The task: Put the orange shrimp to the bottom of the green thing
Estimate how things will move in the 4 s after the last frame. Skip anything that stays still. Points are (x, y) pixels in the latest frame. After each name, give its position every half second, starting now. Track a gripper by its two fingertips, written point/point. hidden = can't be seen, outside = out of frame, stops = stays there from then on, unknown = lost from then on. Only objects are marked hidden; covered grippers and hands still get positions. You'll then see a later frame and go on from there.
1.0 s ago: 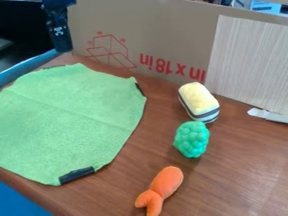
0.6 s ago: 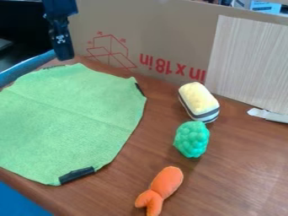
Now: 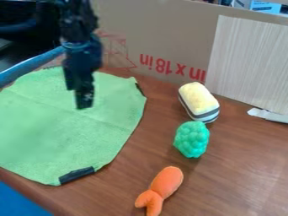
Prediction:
orange plush shrimp: (161, 189) (161, 189) (161, 189) (160, 189) (149, 175) (127, 139) (105, 103) (108, 86) (105, 90)
robot gripper: (85, 107)/(72, 88) (125, 132)/(107, 111) (161, 178)/(136, 154) (167, 200)/(142, 175) (159, 192)/(136, 170) (136, 150)/(116, 135) (114, 107)/(97, 99) (117, 89)/(102, 84) (116, 92)/(99, 87)

